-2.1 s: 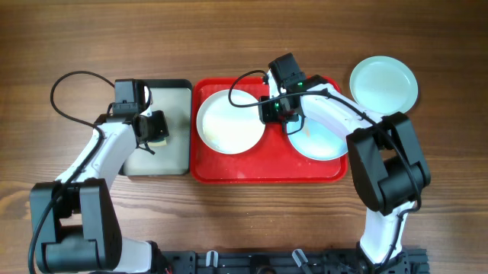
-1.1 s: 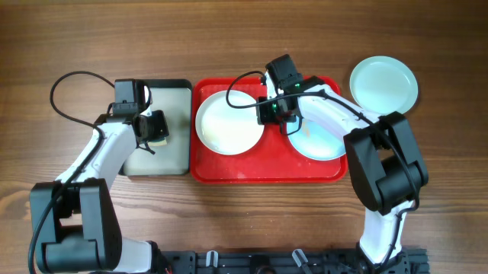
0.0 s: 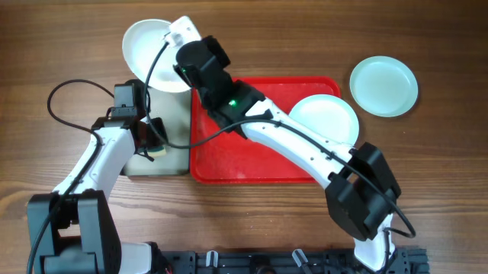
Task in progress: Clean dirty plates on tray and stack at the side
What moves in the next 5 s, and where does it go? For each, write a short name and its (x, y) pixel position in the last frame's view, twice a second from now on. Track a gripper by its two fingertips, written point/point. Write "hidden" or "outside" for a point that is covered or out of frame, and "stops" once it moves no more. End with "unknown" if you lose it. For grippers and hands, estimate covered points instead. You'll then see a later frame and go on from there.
white plate: (157, 56) (142, 50) (145, 46) (188, 56) (293, 50) (384, 74) (384, 86) stops
light blue plate: (323, 127) (323, 127) (323, 127) (323, 127) (323, 127) (323, 127) (323, 127) (323, 127) (296, 125) (246, 127) (247, 125)
robot's right gripper: (191, 38)/(192, 37) (168, 30)/(168, 29) (173, 27)/(174, 27) (209, 57)/(210, 57) (337, 52)/(338, 53) (425, 85)/(425, 85) (400, 97)/(418, 107) (351, 126)/(365, 127) (331, 121)/(331, 121) (268, 126)/(268, 126) (283, 122)/(284, 122)

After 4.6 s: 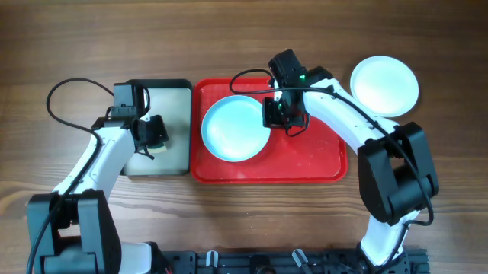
light blue plate: (236, 128) (250, 125) (250, 125) (250, 125) (250, 125) (250, 125) (250, 125) (249, 125) (246, 126) (241, 126) (236, 125)
green and yellow sponge: (156, 137) (156, 137) (157, 135) (157, 135) (158, 134) (158, 134) (158, 134) (157, 132) (156, 126) (156, 121) (159, 128)
robot's left gripper: (154, 135)/(154, 135) (154, 135)/(154, 134) (155, 133)/(155, 133) (155, 133)/(155, 133) (156, 132)/(156, 132) (156, 131)/(156, 131) (156, 131)/(156, 131) (156, 131)/(156, 131) (156, 131)/(156, 131) (148, 111)/(148, 111) (162, 127)/(162, 127)
robot's right gripper: (270, 125)/(270, 125) (278, 120)/(290, 121) (280, 112)/(287, 111) (281, 115)/(287, 114) (281, 117)/(284, 116) (280, 115)/(283, 115) (280, 116)/(283, 115) (278, 117)/(284, 115) (283, 116)/(283, 116) (272, 118)/(272, 118) (269, 118)/(269, 118)

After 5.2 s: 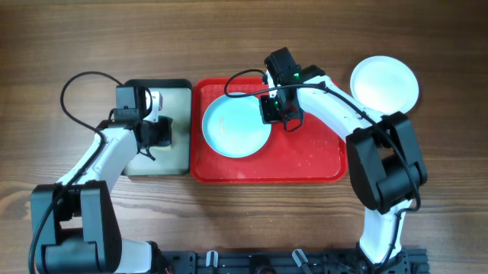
green and yellow sponge: (161, 134) (151, 101) (141, 97) (157, 100) (202, 111) (217, 118) (223, 116) (226, 117) (216, 124) (194, 128) (172, 132)
robot's left gripper: (162, 132)/(163, 132) (150, 102)/(150, 102) (146, 110)/(146, 110) (148, 102)/(148, 102) (211, 106)/(211, 106) (217, 117)/(217, 117) (244, 120)/(244, 120) (223, 118)/(223, 118) (251, 121)/(251, 121) (215, 88)/(215, 88) (152, 122)/(152, 122)

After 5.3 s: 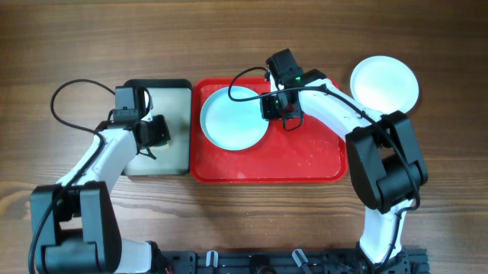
light blue plate: (234, 118) (234, 118) (234, 118) (213, 77) (177, 85) (160, 80) (152, 58) (152, 57) (184, 50) (278, 51) (393, 78)
green and yellow sponge: (159, 135) (159, 134) (159, 133) (156, 133) (156, 134) (156, 134) (156, 134) (156, 134) (156, 131) (158, 125) (159, 123)
robot's left gripper: (157, 132)/(157, 132) (157, 132)/(159, 131) (157, 131)/(158, 131) (152, 132)/(153, 132) (152, 132)/(153, 132) (152, 132)/(153, 132) (152, 132)/(153, 132) (152, 132)/(153, 132) (152, 130)/(153, 130) (157, 123)/(158, 123) (157, 121)/(159, 121)
robot's right gripper: (265, 114)/(272, 113) (266, 113)/(271, 113) (266, 114)/(266, 114) (258, 62)/(259, 62) (197, 74)/(197, 74) (177, 58)/(177, 58) (170, 44)/(170, 44) (168, 42)/(169, 42) (211, 46)/(211, 46) (375, 23)/(375, 23) (433, 85)/(433, 86)

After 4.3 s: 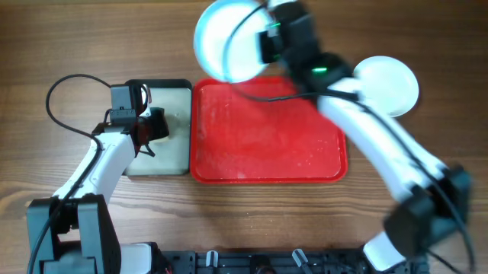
light blue plate: (233, 40) (347, 68) (388, 83) (384, 86) stops
robot's left gripper: (156, 124)/(156, 124) (157, 122)/(158, 121) (149, 123)/(168, 120) (137, 111)/(172, 105) (137, 111)/(172, 105) (76, 107)/(127, 99) (80, 193)/(132, 184) (78, 141)/(133, 141) (112, 136)/(156, 136) (125, 146)/(165, 144) (125, 146)/(165, 144)
robot's right gripper: (277, 25)/(278, 25) (439, 69)/(439, 69) (416, 79)/(437, 90) (314, 54)/(348, 53) stops

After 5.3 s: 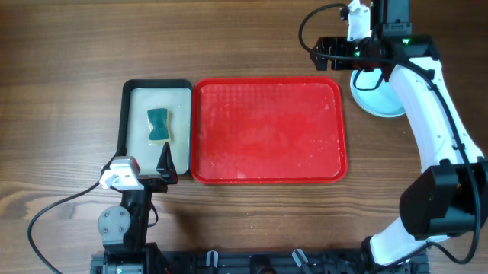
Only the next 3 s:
robot's right gripper: (312, 54)/(346, 53) (328, 36)/(370, 29) (382, 81)/(448, 67) (350, 137)/(400, 126) (340, 144)/(382, 135) stops

